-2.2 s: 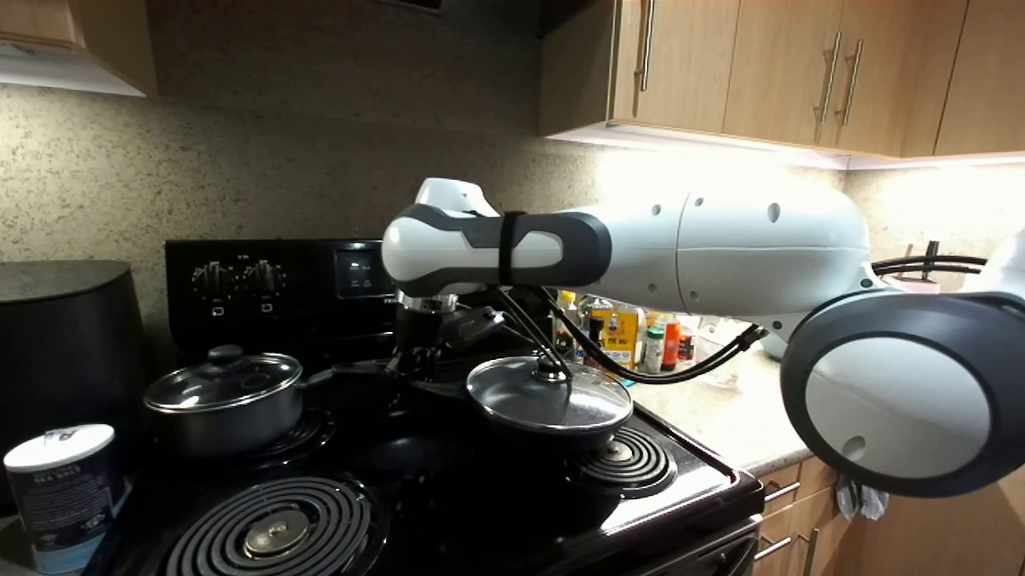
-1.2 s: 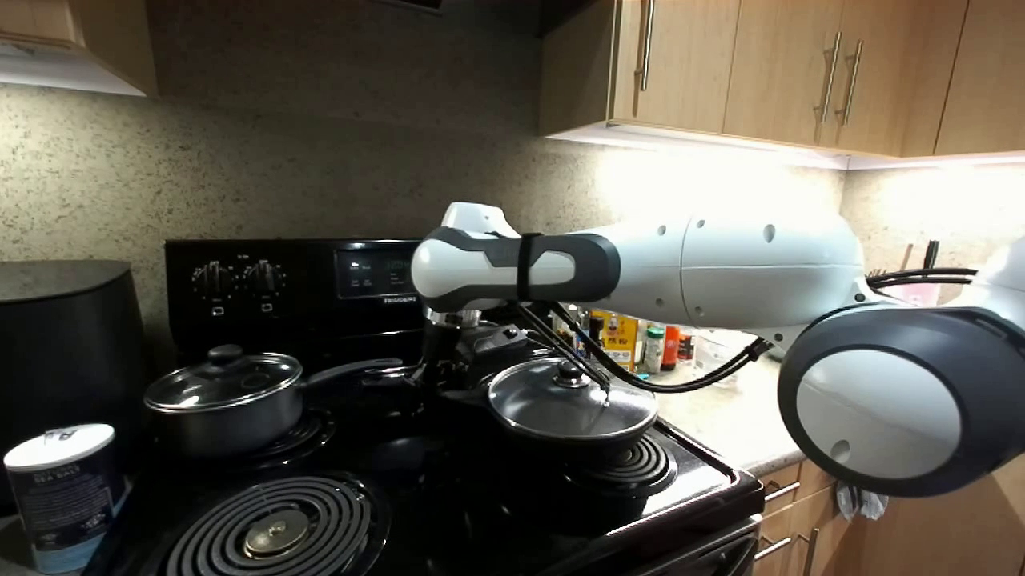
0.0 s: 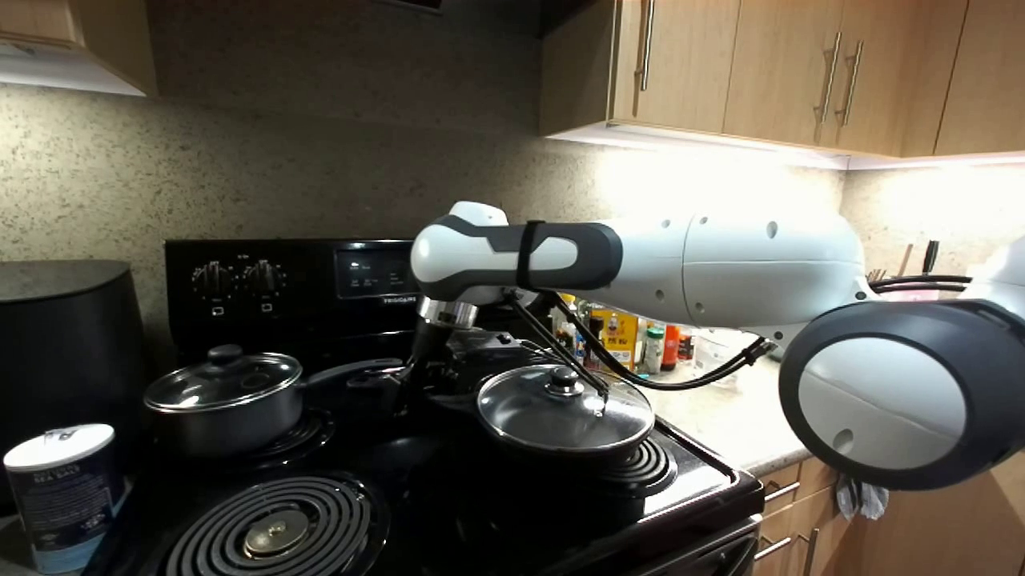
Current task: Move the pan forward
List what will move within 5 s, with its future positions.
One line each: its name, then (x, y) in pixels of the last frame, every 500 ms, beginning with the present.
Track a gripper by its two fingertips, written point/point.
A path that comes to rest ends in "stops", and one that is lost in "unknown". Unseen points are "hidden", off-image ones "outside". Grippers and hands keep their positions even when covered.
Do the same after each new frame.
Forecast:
black frying pan with glass lid: (562, 414) (570, 418) (577, 422) (582, 424) stops
gripper: (412, 428)/(412, 428) (413, 430)/(413, 430) (429, 439)/(429, 439) (433, 434)/(433, 434) (437, 429)/(437, 429) (455, 414)/(455, 414) (457, 413)/(457, 413) (458, 399)/(458, 399) (458, 388)/(458, 388) (471, 398)/(471, 398) (487, 395)/(487, 395)

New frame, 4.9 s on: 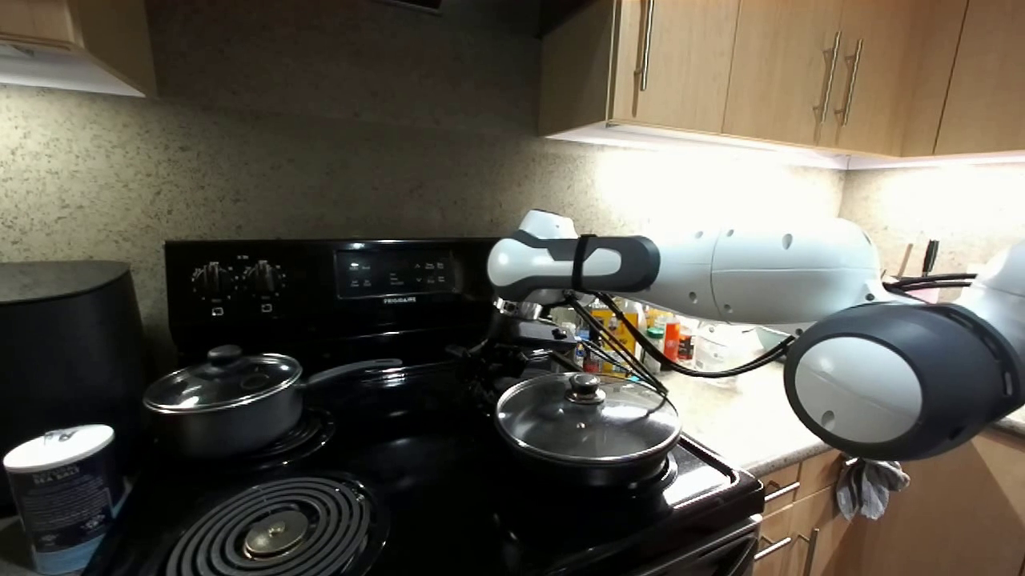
black frying pan with glass lid: (586, 427) (585, 427) (575, 426) (568, 427) (566, 427) (565, 427) (563, 428) (563, 428) (562, 429) (561, 429) (569, 425)
gripper: (484, 396)/(484, 396) (489, 395)/(489, 395) (529, 391)/(529, 391) (540, 388)/(540, 388) (540, 384)/(540, 384) (527, 382)/(524, 381) (533, 383)/(514, 379) (541, 388)/(502, 383) (546, 395)/(509, 391) (539, 394)/(521, 392) (533, 396)/(519, 394)

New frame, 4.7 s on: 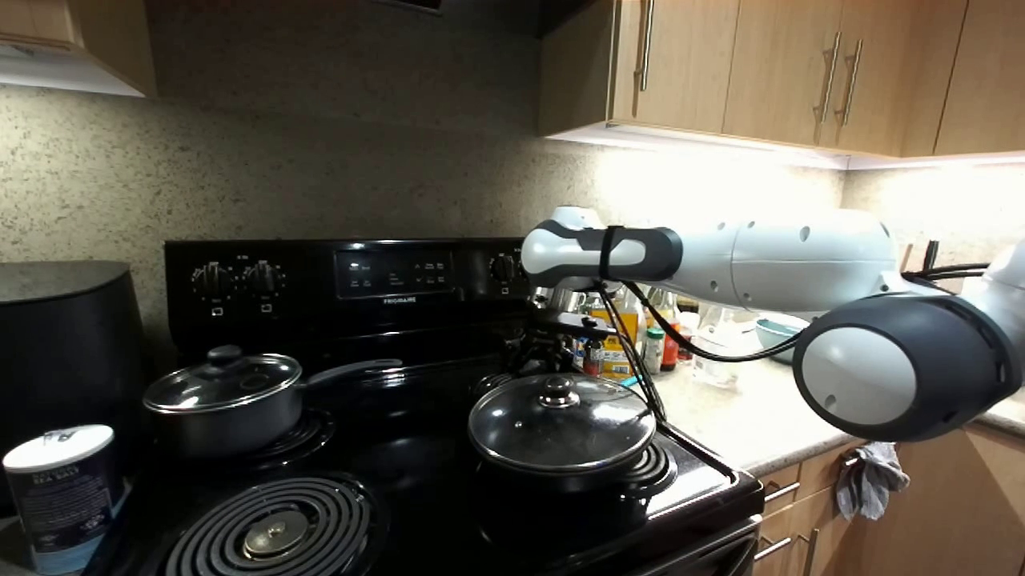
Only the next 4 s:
black frying pan with glass lid: (561, 429) (573, 424) (586, 419) (607, 418) stops
gripper: (537, 395)/(522, 393) (536, 396)/(528, 396) (573, 391)/(572, 391) (583, 390)/(583, 390) (554, 397)/(554, 397) (561, 388)/(544, 390) (557, 345)/(522, 348) (547, 328)/(509, 330) (548, 328)/(509, 331)

